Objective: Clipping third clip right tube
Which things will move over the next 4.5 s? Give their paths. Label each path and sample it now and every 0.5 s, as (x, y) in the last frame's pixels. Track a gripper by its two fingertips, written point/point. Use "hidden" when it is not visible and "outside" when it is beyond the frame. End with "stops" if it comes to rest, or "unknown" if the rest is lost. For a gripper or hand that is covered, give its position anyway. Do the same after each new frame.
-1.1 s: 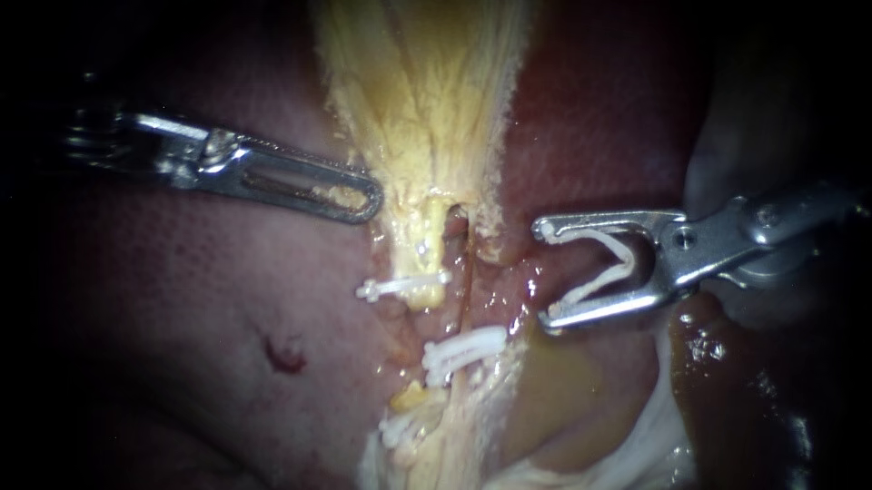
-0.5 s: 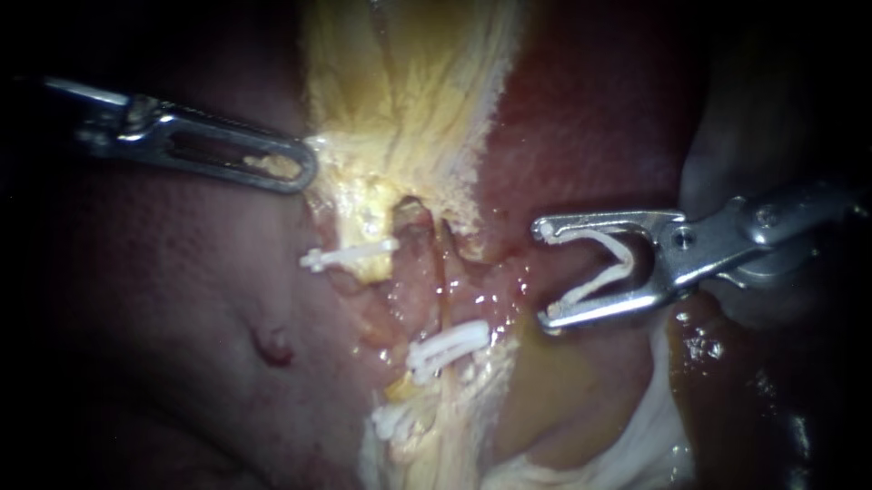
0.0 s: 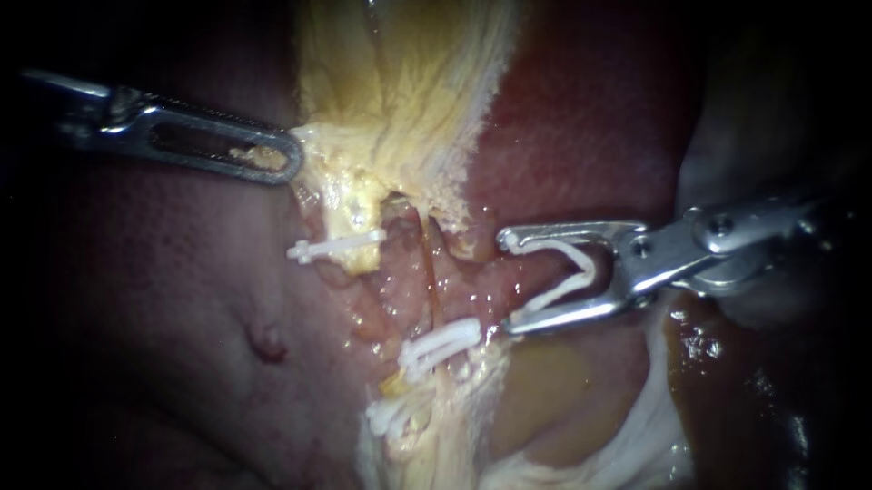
white surgical clip: (550, 278) (503, 267) (465, 268) (447, 275) (439, 284) (441, 269) (450, 290) (452, 279) (451, 273) (452, 255)
thin reddish tube: (429, 271) (429, 271) (431, 271) (429, 271) (431, 276) (435, 274) (440, 279) (446, 274) (447, 270) (455, 265)
right gripper: (499, 237)/(504, 328) (460, 231)/(456, 310) (429, 233)/(417, 306) (403, 241)/(403, 314) (392, 252)/(398, 324) (390, 240)/(395, 309) (392, 261)/(409, 333) (391, 253)/(409, 319) (389, 255)/(401, 302) (388, 253)/(391, 275)

